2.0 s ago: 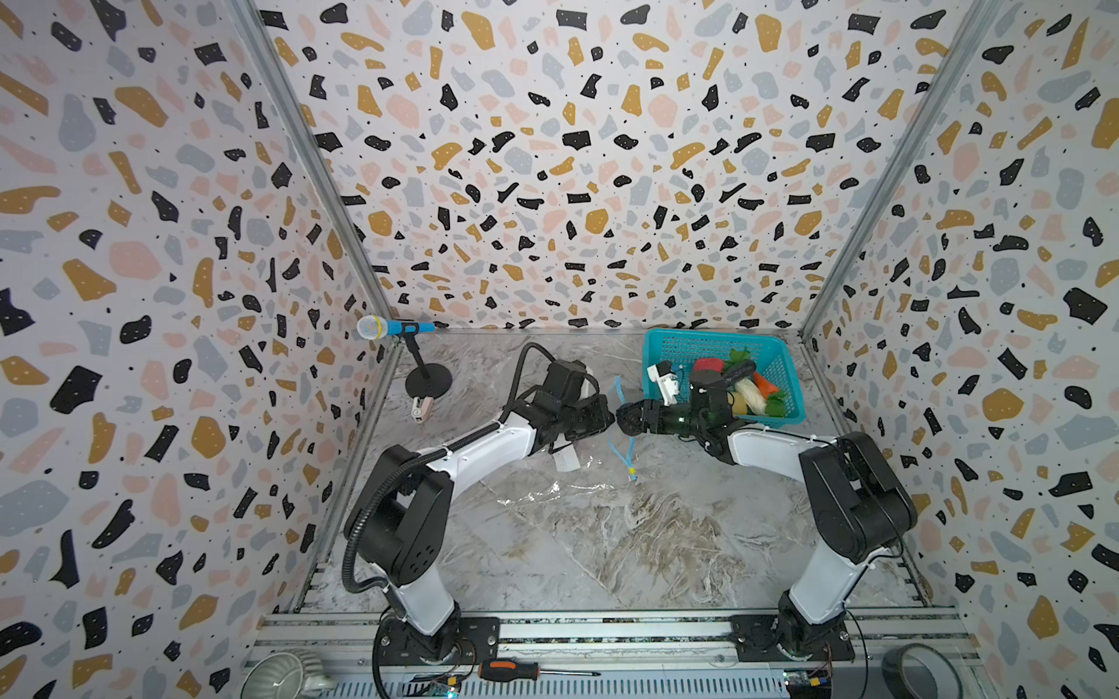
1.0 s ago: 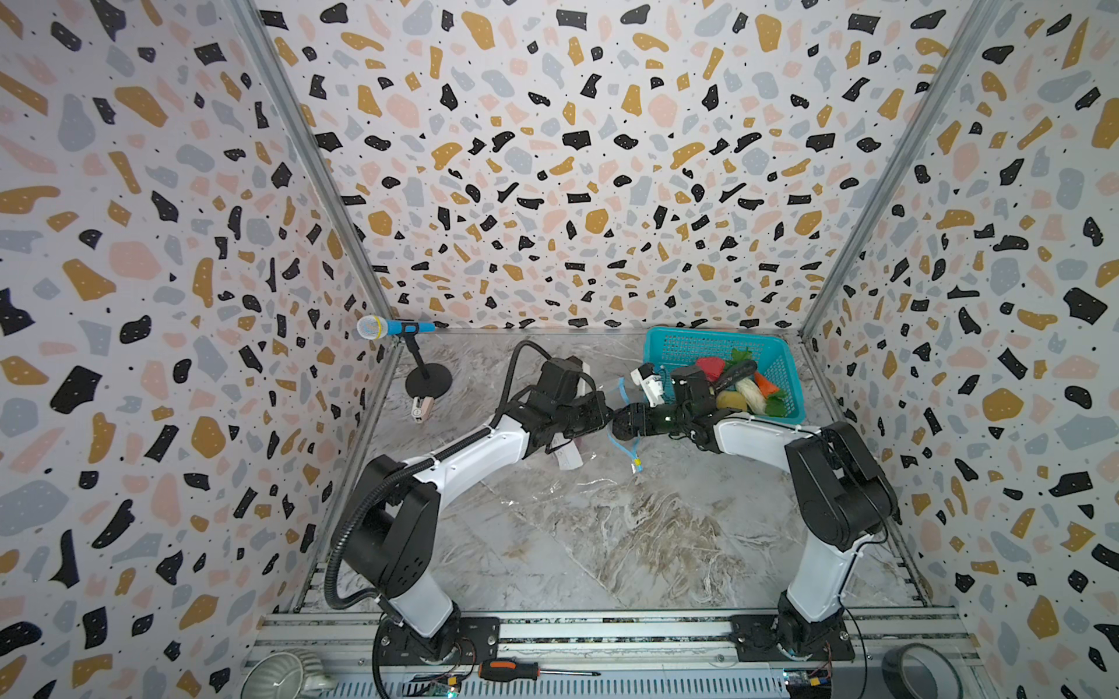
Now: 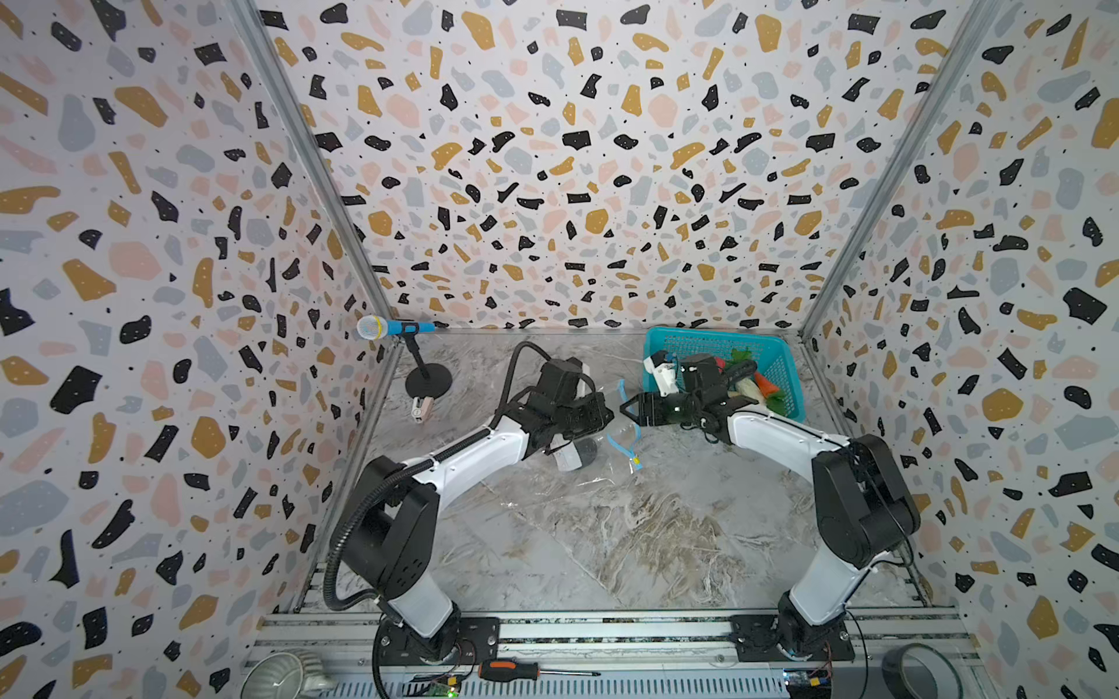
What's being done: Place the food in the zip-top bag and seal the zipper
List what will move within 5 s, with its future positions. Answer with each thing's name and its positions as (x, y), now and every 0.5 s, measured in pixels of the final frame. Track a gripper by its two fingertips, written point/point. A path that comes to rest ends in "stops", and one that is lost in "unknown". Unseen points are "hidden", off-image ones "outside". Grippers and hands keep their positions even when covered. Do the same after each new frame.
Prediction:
dark eggplant with green stem: (729, 377) (729, 377) (729, 377) (728, 376) (725, 378) (724, 379) (722, 379) (722, 381) (729, 372) (729, 365) (691, 375)
robot's right gripper: (622, 408)/(640, 407) (693, 364)/(714, 368) (731, 353)/(752, 364) (736, 355)/(758, 367) (732, 361)/(750, 370) (727, 360)/(743, 370) (721, 360)/(739, 371) (721, 367)/(734, 375) (733, 350)/(745, 359) (737, 339)/(749, 347) (702, 338)/(713, 345)

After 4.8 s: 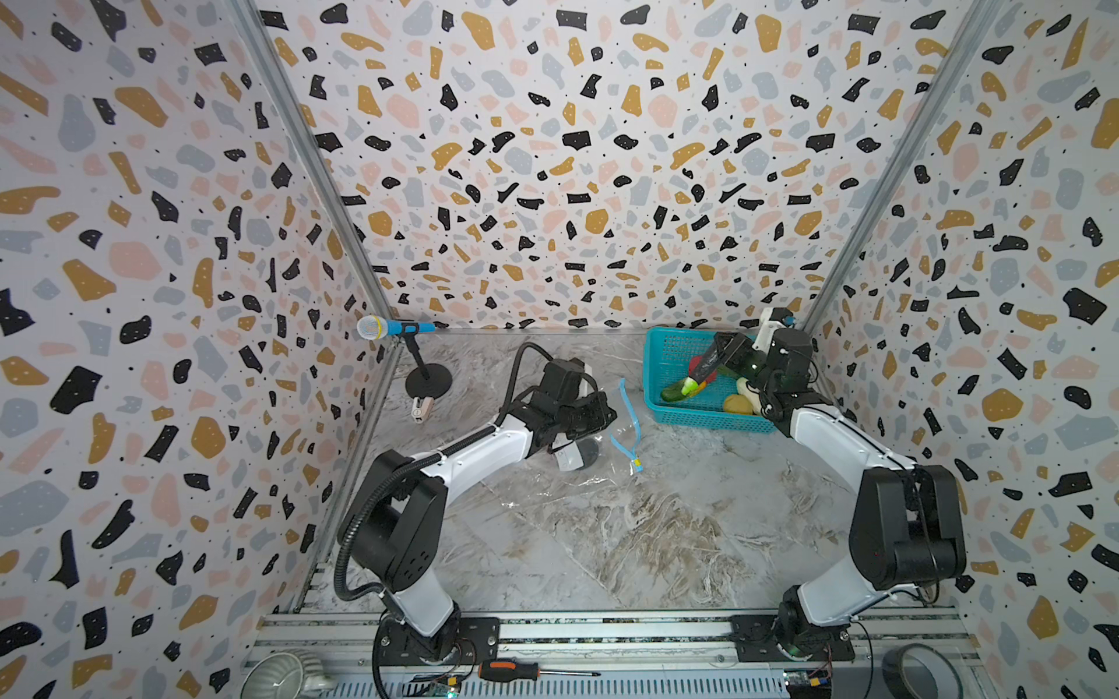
dark eggplant with green stem: (710, 363) (663, 393) (638, 416) (621, 428) (620, 425) (622, 422) (620, 423) (617, 425) (600, 438) stops
robot's right gripper: (718, 335)/(729, 342) (672, 361)/(683, 366) (635, 387)/(646, 391) (621, 399)/(633, 403) (619, 393)/(633, 397) (622, 396)/(636, 399) (620, 387)/(635, 389) (618, 397)/(632, 399) (620, 401)/(638, 407) (647, 396)/(664, 406) (637, 425)/(646, 433)

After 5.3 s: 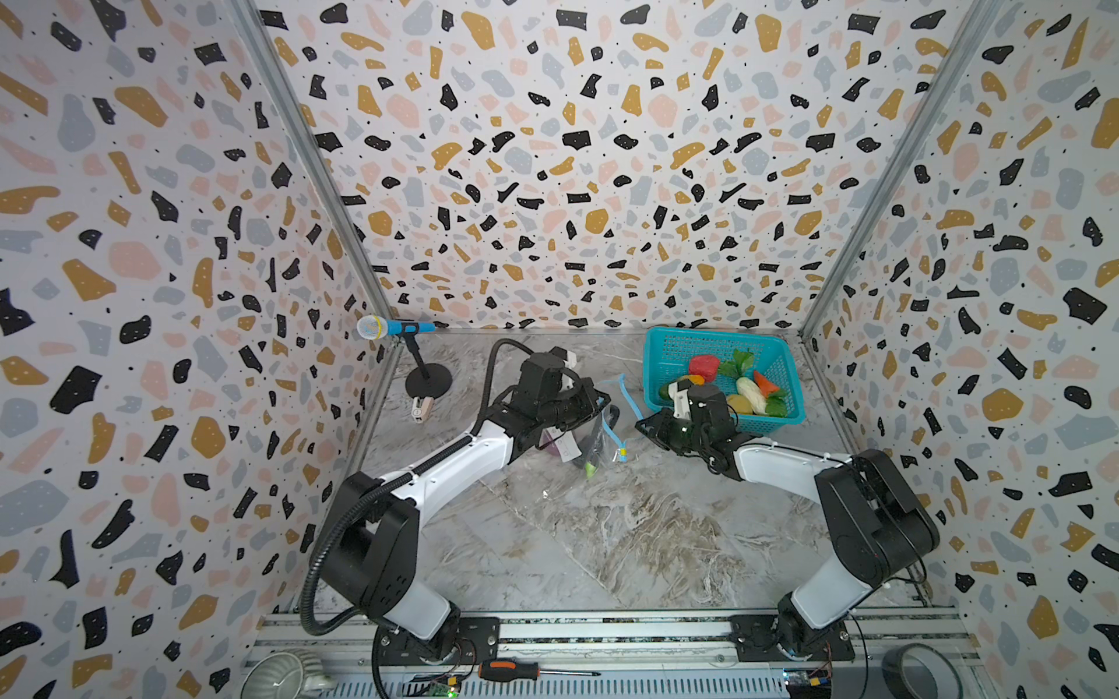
dark eggplant with green stem: (596, 442) (585, 452) (577, 458) (575, 458) (577, 461) (580, 465) stops
robot's right gripper: (636, 425)/(638, 427) (624, 409)/(624, 410) (618, 406)/(618, 406) (615, 408)/(616, 409) (622, 412)/(624, 413) (642, 403)/(656, 409) (678, 363)/(695, 369) (678, 372)/(703, 382) (684, 371)/(712, 384) stops

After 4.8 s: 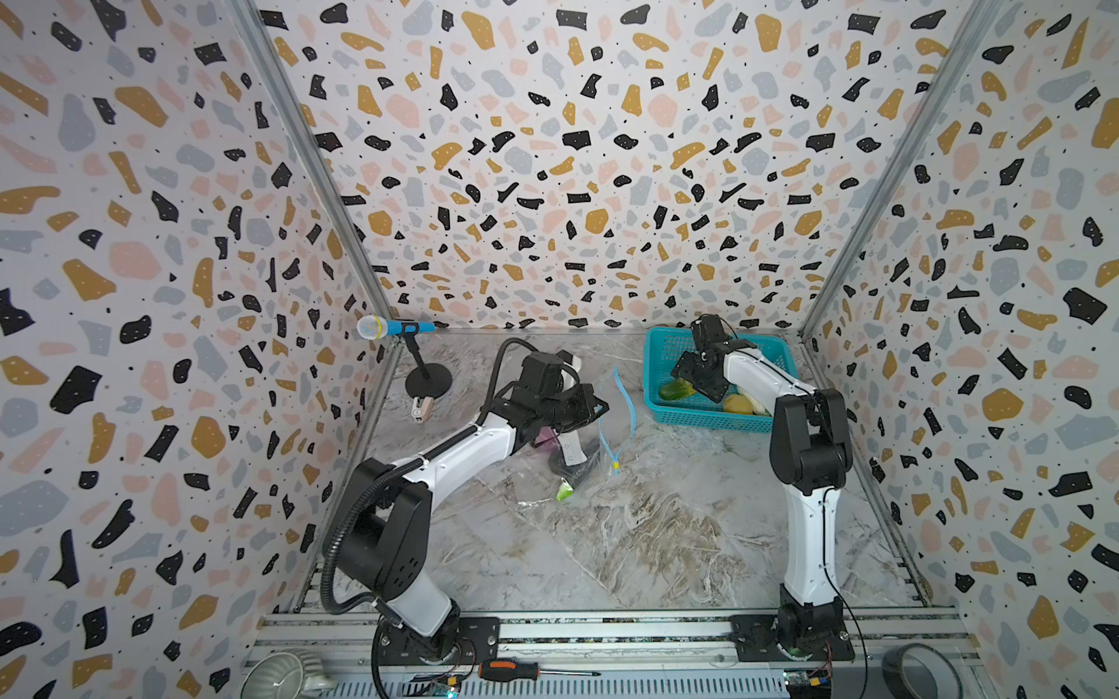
orange and green mango: (680, 388) (682, 390) (685, 390) (692, 391) (694, 374) (668, 376) (642, 377) (622, 387) (618, 395) (615, 404) (612, 410)
robot's right gripper: (681, 375)/(709, 392) (680, 379)/(706, 395) (681, 381)/(702, 395) (685, 385)/(699, 395) (689, 362)/(702, 372) (686, 351)/(698, 359) (637, 358)/(650, 363) (613, 376)/(626, 378) (609, 383)/(622, 385) (606, 393)/(620, 395) (604, 401)/(620, 403)

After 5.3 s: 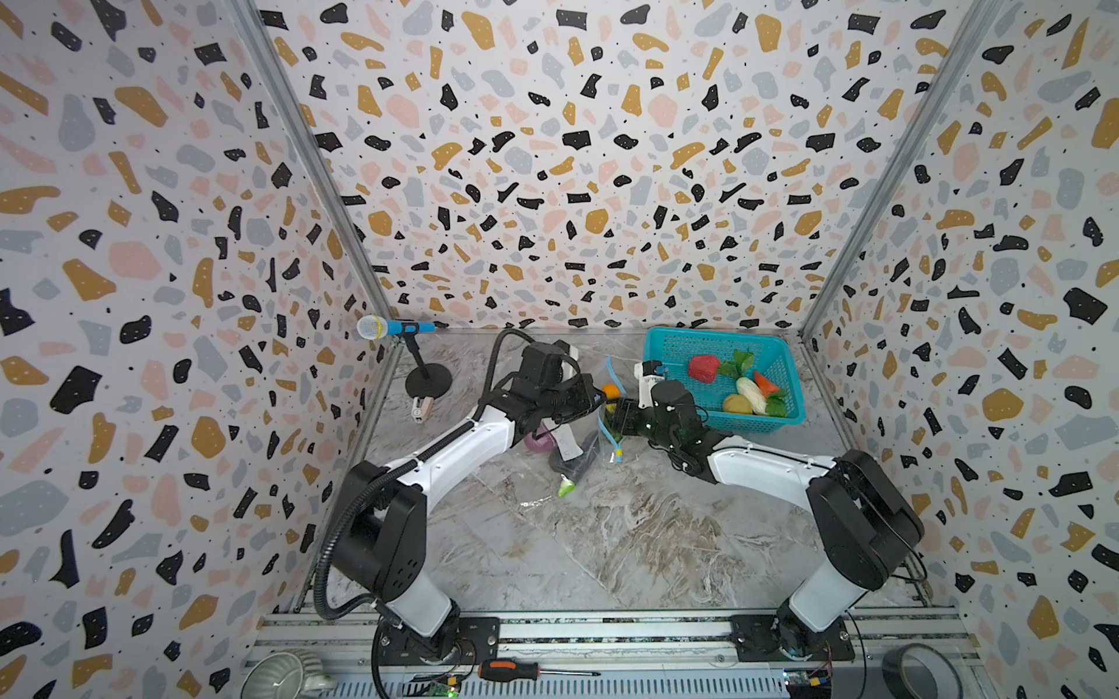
orange and green mango: (610, 412) (589, 422) (577, 426) stops
robot's right gripper: (601, 404)/(619, 406) (600, 406)/(619, 408) (620, 391)/(642, 390) (685, 366)/(711, 370) (692, 355)/(720, 357) (694, 358)/(725, 360) (688, 358)/(724, 360) (687, 362)/(720, 363) (689, 363)/(717, 364) (688, 362)/(715, 363) (682, 363)/(708, 365)

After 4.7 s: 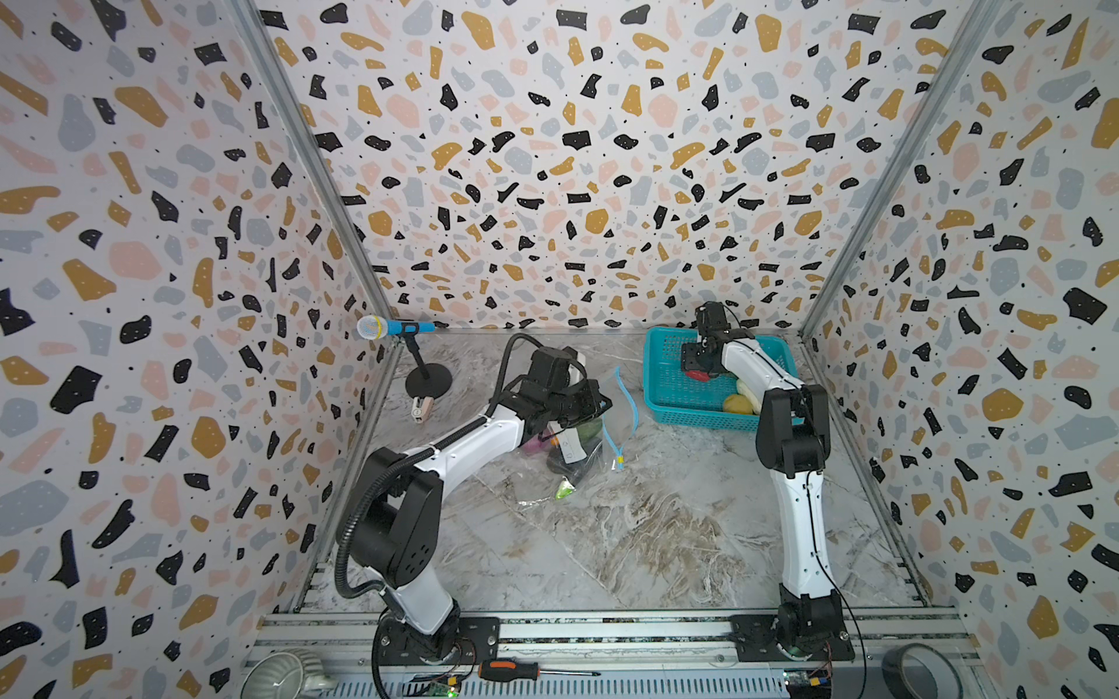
red pepper: (699, 367) (694, 367) (692, 365) (685, 370) (673, 376) (653, 383) (632, 391) (626, 399) (624, 408) stops
robot's right gripper: (686, 362)/(712, 363) (680, 362)/(706, 364) (679, 359)/(705, 362) (678, 364)/(703, 369) (668, 369)/(688, 374) (645, 378)/(661, 379) (628, 387)/(643, 387) (621, 395)/(636, 394) (621, 403)/(636, 403) (618, 408)/(633, 408) (616, 411)/(632, 411)

